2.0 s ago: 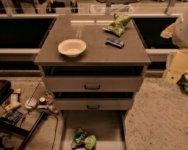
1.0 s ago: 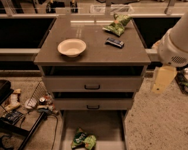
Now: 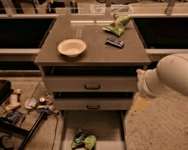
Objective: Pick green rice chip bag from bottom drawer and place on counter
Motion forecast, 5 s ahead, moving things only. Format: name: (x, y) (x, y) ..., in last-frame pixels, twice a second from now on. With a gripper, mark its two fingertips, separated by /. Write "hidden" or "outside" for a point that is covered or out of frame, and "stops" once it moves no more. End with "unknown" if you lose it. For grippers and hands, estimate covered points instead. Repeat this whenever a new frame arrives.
robot gripper with yellow fingers: (137, 71)/(134, 113) (134, 75)/(130, 116) (124, 86)/(119, 125) (114, 98)/(109, 134) (105, 110)/(100, 142) (103, 112)/(97, 143) (100, 114)/(93, 142) (88, 117)/(82, 142) (83, 122)/(78, 145) (84, 126)/(79, 148) (83, 133)/(78, 149)

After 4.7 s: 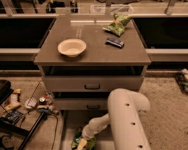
green rice chip bag: (84, 139) (84, 141) (82, 143) (80, 144) (77, 144) (74, 141) (75, 134) (89, 127) (103, 121) (103, 115) (102, 98)
robot gripper with yellow fingers: (85, 128)/(79, 149) (82, 135)/(78, 149) (79, 139)/(76, 148) (76, 140)/(74, 148) (73, 140)/(72, 146) (71, 137)/(71, 141) (73, 126)/(73, 130) (87, 118)/(86, 122) (101, 110)/(100, 114) (100, 104)/(99, 108) (99, 86)/(98, 90)

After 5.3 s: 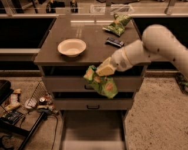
green rice chip bag: (101, 83) (104, 54) (109, 25) (106, 19) (103, 13) (97, 7) (87, 1) (79, 4) (75, 7) (72, 12) (67, 22)
robot gripper with yellow fingers: (97, 69)/(96, 73) (99, 38)/(100, 42) (105, 5)/(107, 10) outside outside outside outside outside outside outside (63, 0)/(64, 4)

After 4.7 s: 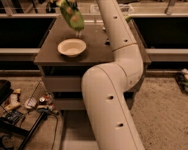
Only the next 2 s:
green rice chip bag: (71, 15) (65, 26) (63, 30) stops
robot gripper with yellow fingers: (66, 0)/(69, 1) (62, 0)/(61, 6) outside outside outside

